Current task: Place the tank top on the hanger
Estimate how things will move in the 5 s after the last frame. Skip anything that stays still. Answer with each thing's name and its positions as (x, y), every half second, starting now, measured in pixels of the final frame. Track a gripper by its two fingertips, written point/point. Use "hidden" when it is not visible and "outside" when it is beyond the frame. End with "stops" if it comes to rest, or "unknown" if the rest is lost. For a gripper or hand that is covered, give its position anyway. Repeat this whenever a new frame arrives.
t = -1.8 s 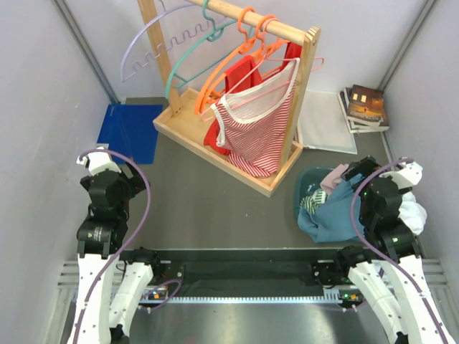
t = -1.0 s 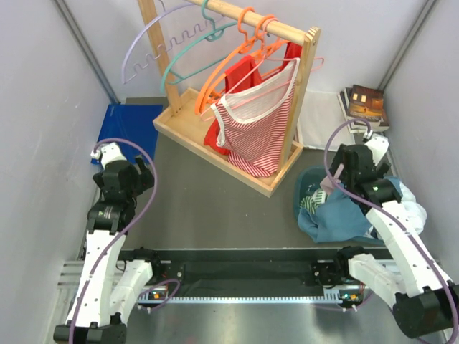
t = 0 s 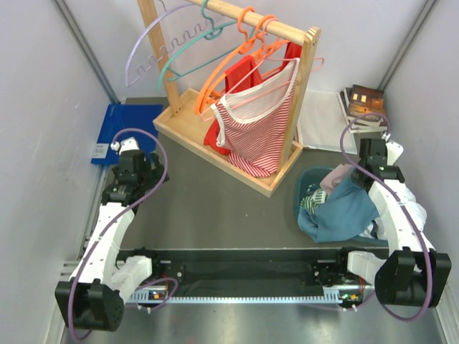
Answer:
blue tank top: (341, 211) (345, 207) (339, 209) (295, 198) (265, 190) (253, 194) (211, 203) (189, 214) (195, 218) (195, 216) (195, 202)
robot's left gripper: (139, 183)/(163, 173) (142, 175)/(165, 166) (143, 173)/(166, 164) (139, 175)/(163, 165) (132, 180)/(156, 169) (132, 181)/(156, 169) (131, 180)/(156, 168) (138, 182)/(161, 169) (165, 193)/(185, 184) (168, 197)/(179, 192) (176, 152)/(176, 152)
robot's right gripper: (359, 179)/(367, 185) (370, 162)/(370, 162) (340, 161)/(340, 161) (292, 123)/(292, 123) (220, 118)/(220, 118) (203, 142)/(203, 142) (165, 120)/(165, 120) (215, 180)/(215, 180) (241, 200)/(241, 200) (237, 203)/(238, 203) (235, 158)/(235, 158)

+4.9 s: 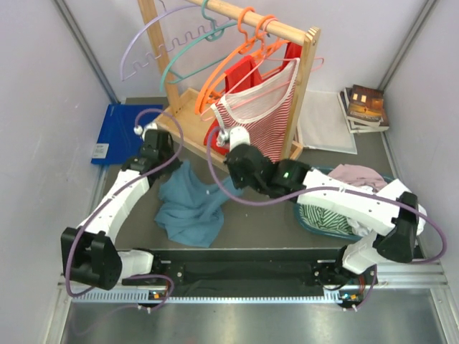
blue tank top: (194, 206) (204, 174) (214, 179) (219, 193) stops
teal plastic hanger: (204, 49) (204, 49) (204, 49) (204, 49) (204, 49) (206, 50) (199, 49) (193, 47) (187, 56) (165, 115) (162, 160)
robot's left gripper: (178, 163)/(178, 163) (156, 100)/(156, 100) (166, 163)/(166, 163) (152, 170)/(174, 157) (145, 59)/(174, 57) (180, 56)/(197, 58) (189, 64)/(191, 65) (187, 56)/(189, 56) (181, 75)/(183, 76) (160, 132)/(162, 133) (143, 177)/(146, 177)
robot's right gripper: (233, 172)/(233, 172) (255, 114)/(255, 114) (255, 171)/(255, 171) (243, 179)/(269, 167) (252, 161)/(279, 150) (265, 163)/(292, 153) (256, 168)/(283, 158) (253, 169)/(278, 159) (251, 169)/(278, 160) (242, 168)/(267, 157) (240, 160)/(266, 148)

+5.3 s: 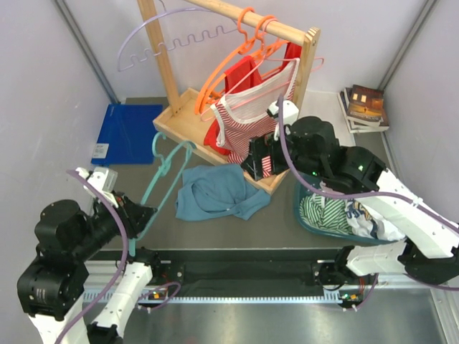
teal plastic hanger: (161, 183) (193, 206) (206, 218) (212, 223) (217, 222) (229, 215) (262, 193) (266, 199) (264, 201) (263, 204) (256, 199)
robot's left gripper: (154, 206)/(156, 206) (174, 227)/(175, 229) (184, 237)/(185, 239) (187, 241)/(187, 242) (190, 235)/(191, 236) (176, 209)/(193, 212) (167, 191)/(185, 183) (180, 191)/(194, 187) (184, 188)/(195, 185) (188, 187)/(188, 187) (187, 182)/(187, 182)
robot's right gripper: (242, 164)/(268, 150) (249, 187)/(266, 166) (238, 195)/(248, 166) (231, 211)/(230, 185) (230, 214)/(230, 207) (236, 208)/(236, 207) (268, 184)/(269, 183) (269, 192)/(270, 191) (266, 195)/(267, 194) (265, 202)/(266, 201) (259, 196)/(260, 195)

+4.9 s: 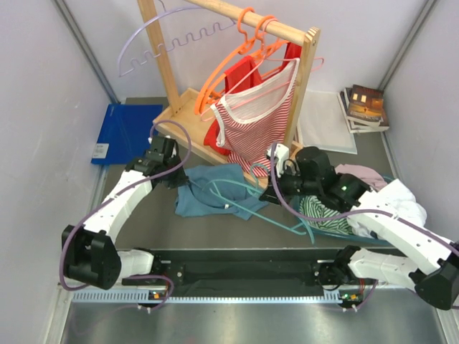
blue tank top: (219, 191) (219, 190) (223, 189) (224, 188) (225, 188) (226, 189) (227, 189) (228, 190) (229, 190) (225, 190) (221, 191)
teal plastic hanger: (257, 200) (246, 195) (235, 191) (234, 185) (235, 183) (236, 185) (235, 188) (234, 190) (231, 194) (220, 196) (213, 193)
robot's left gripper: (187, 183)/(187, 183) (191, 177)/(191, 177) (204, 164)/(204, 164) (212, 174)/(214, 173) (196, 171)/(218, 165) (228, 158)/(246, 160) (233, 159)/(250, 161) (236, 168)/(247, 170) (242, 172)/(243, 172) (222, 172)/(223, 172) (210, 170)/(211, 170)
robot's right gripper: (260, 197)/(261, 196) (249, 191)/(250, 190) (239, 189)/(239, 188) (239, 178)/(239, 178) (242, 178)/(242, 177) (241, 180)/(241, 179) (239, 181)/(240, 180) (238, 183)/(239, 182) (240, 185)/(240, 185) (236, 188)/(247, 176) (255, 187)/(268, 181)

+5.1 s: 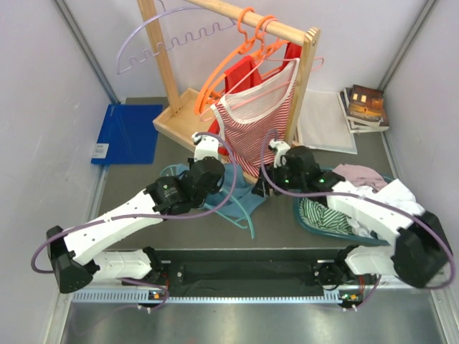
teal plastic hanger: (212, 193) (212, 194) (212, 194) (211, 192) (208, 183) (212, 173) (212, 168) (213, 168) (214, 172) (216, 178) (217, 179)
robot's left gripper: (210, 170)/(211, 170) (208, 173)/(209, 173) (209, 173)/(210, 173) (208, 173)/(209, 173) (199, 164)/(200, 164) (203, 152)/(204, 151) (202, 148)/(203, 147) (202, 145)/(202, 145) (204, 154)/(205, 154) (208, 157)/(209, 157) (211, 159)/(212, 159)
robot's right gripper: (253, 191)/(266, 186) (249, 193)/(263, 192) (250, 193)/(255, 193) (254, 193)/(254, 193) (264, 193)/(264, 193) (271, 197)/(271, 197) (271, 196)/(271, 196) (270, 198)/(270, 198) (265, 192)/(265, 192) (253, 178)/(253, 178) (243, 173)/(249, 171)

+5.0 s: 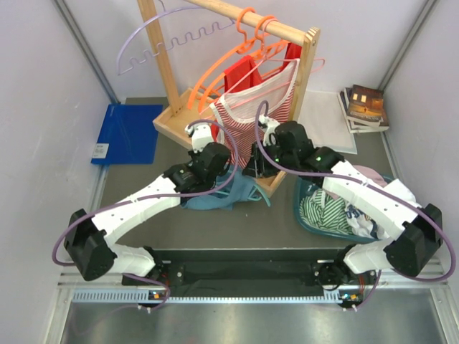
blue tank top: (217, 188) (216, 188) (217, 188) (217, 188) (219, 194) (221, 206) (220, 206) (217, 213) (216, 217) (201, 220) (191, 214)
teal plastic hanger: (217, 179) (217, 183) (219, 183) (220, 183) (223, 189) (227, 198) (227, 198) (225, 203) (220, 202) (188, 201) (164, 195)
robot's left gripper: (211, 159)/(212, 159) (212, 159)/(213, 159) (215, 157)/(216, 157) (197, 162)/(223, 167) (196, 164)/(219, 176) (217, 174)/(231, 186) (219, 185)/(226, 193) (221, 196)/(221, 197) (217, 195)/(218, 196) (190, 193)/(192, 194) (163, 176)/(166, 176)
robot's right gripper: (243, 173)/(249, 171) (239, 181)/(251, 171) (237, 181)/(238, 180) (242, 184)/(242, 183) (257, 187)/(257, 186) (262, 194)/(262, 193) (263, 192)/(262, 191) (262, 191)/(262, 190) (260, 188)/(258, 177) (261, 171)/(265, 155) (269, 160)/(276, 144)

